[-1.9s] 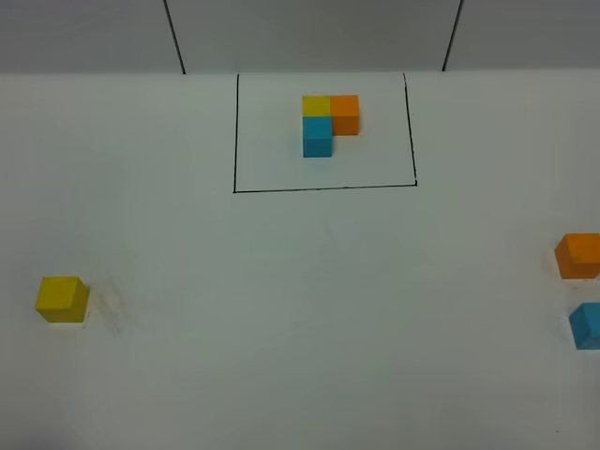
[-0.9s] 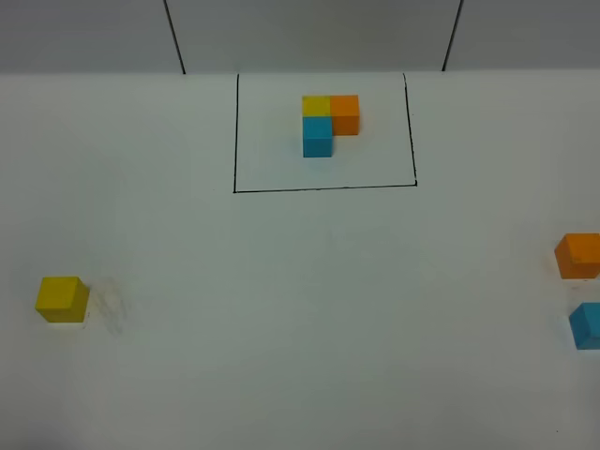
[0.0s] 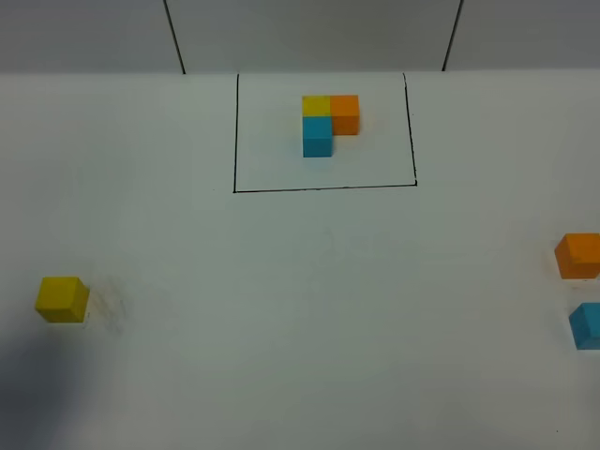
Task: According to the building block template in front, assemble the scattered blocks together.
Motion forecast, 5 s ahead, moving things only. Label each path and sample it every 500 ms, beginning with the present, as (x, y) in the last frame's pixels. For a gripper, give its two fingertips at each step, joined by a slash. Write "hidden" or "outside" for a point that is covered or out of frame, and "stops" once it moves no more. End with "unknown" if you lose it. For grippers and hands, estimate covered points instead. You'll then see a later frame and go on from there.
yellow block: (62, 299) (62, 299) (62, 299) (62, 299) (62, 299) (60, 282) (167, 236) (265, 229) (302, 243) (310, 248) (313, 249)
left gripper: outside (37, 272)/(49, 246) (51, 280)/(63, 254) (67, 291)/(78, 265) (75, 295)/(87, 269) (72, 281)/(87, 260) (179, 265)/(192, 238) (267, 266)/(284, 243) (297, 280)/(315, 261) (305, 285)/(322, 265) (313, 269)/(334, 255)

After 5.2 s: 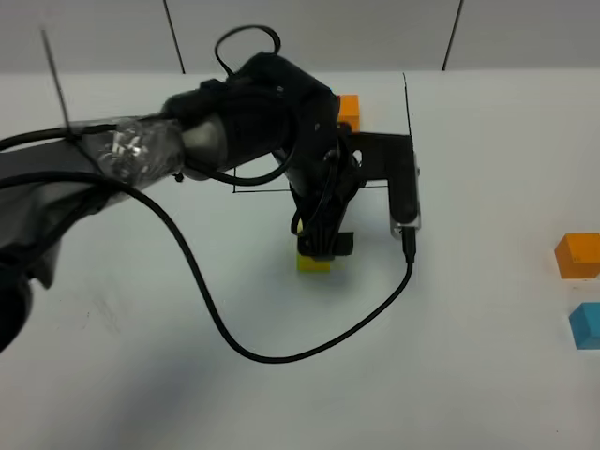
left gripper: (317, 255)/(343, 246) (211, 187)/(243, 149) (19, 192)/(64, 126) outside outside outside outside outside outside outside outside

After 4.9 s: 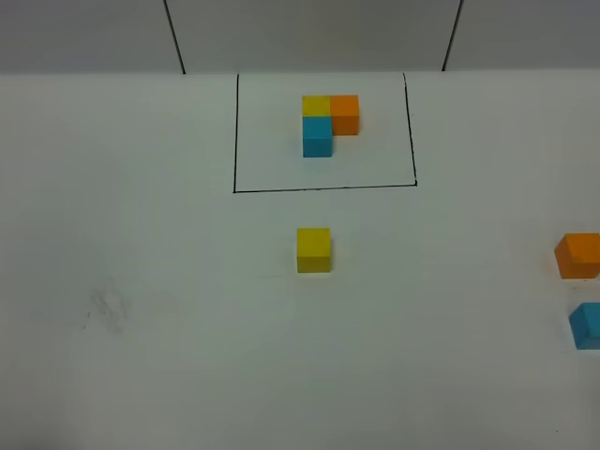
orange block: (579, 256) (579, 256) (579, 256) (579, 256) (579, 256) (579, 256) (579, 256) (580, 255) (564, 248) (437, 221) (380, 231)
right gripper: outside outside outside outside outside (575, 224)/(598, 215) (564, 237)/(598, 228) (557, 256)/(598, 244) (551, 257)/(579, 240) (436, 239)/(447, 207) (379, 249)/(381, 216)

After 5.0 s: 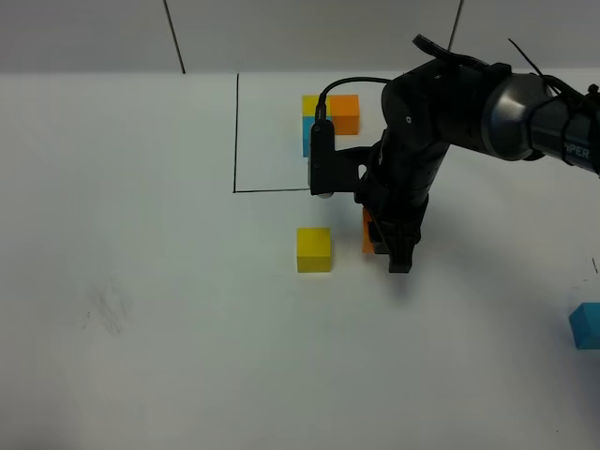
orange block: (380, 231) (359, 237) (356, 234) (351, 237) (348, 244) (344, 246) stops
right gripper: (379, 249)/(381, 216) (359, 255)/(360, 221) (356, 252)/(357, 218) (351, 255)/(352, 221) (349, 262)/(349, 228) (345, 265)/(345, 231) (361, 264)/(358, 225) (450, 239)/(436, 211) (578, 288)/(598, 284) (571, 317)/(598, 315) (574, 328)/(598, 326)

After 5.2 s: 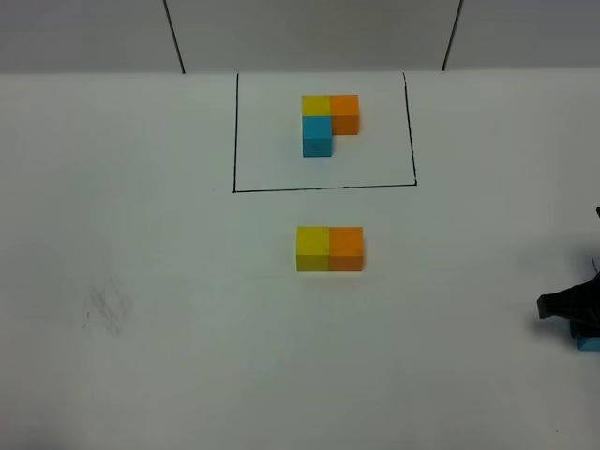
blue block: (593, 327) (547, 299) (460, 295) (388, 314) (332, 303) (308, 297) (306, 291) (308, 281) (310, 278) stops
right gripper: (576, 332)/(598, 330) (537, 313)/(553, 292) (453, 312)/(473, 287) (368, 326)/(417, 324) (305, 312)/(360, 309) (281, 302)/(333, 299) (280, 297)/(331, 294) (283, 289)/(334, 286) (284, 285)/(335, 283) stops

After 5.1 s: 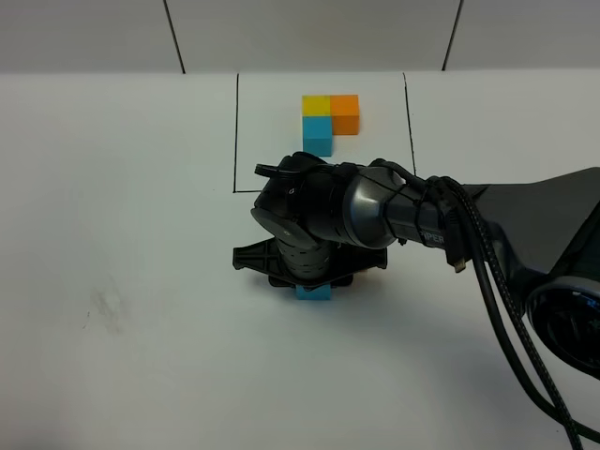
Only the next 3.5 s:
right gripper: (288, 283)/(338, 281) (283, 255)/(370, 250) (322, 173)/(404, 159) outside outside outside outside outside

